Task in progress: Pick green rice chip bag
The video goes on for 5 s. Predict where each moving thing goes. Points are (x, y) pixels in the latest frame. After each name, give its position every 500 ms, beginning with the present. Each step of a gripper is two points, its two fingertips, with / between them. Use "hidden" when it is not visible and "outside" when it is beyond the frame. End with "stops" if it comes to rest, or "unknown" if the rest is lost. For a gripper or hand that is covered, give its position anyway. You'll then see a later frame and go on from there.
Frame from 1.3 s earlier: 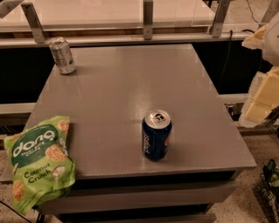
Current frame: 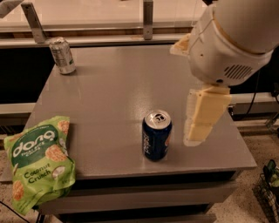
robot gripper: (192, 143)/(172, 51) (170, 152)/(143, 54) (170, 152)/(143, 54) (128, 141)/(102, 51) (72, 129)/(53, 51) (70, 136)/(50, 57) (68, 142)/(46, 64) (69, 149)/(39, 73) (69, 156)/(29, 87) (73, 162)/(19, 102) (79, 164)/(17, 108)

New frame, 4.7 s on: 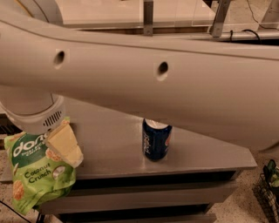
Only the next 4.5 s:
green rice chip bag: (40, 163) (40, 163) (40, 163) (40, 163) (40, 163) (40, 163) (40, 163) (37, 164) (35, 163) (50, 154)
robot gripper: (78, 164)/(17, 108) (79, 164)/(17, 109) (84, 162)/(11, 117) (87, 156)/(4, 126) (88, 154)/(3, 133) (87, 154)/(1, 143) (77, 157)/(6, 155) (61, 158)/(14, 159) (53, 156)/(19, 159) (66, 146)/(35, 147)

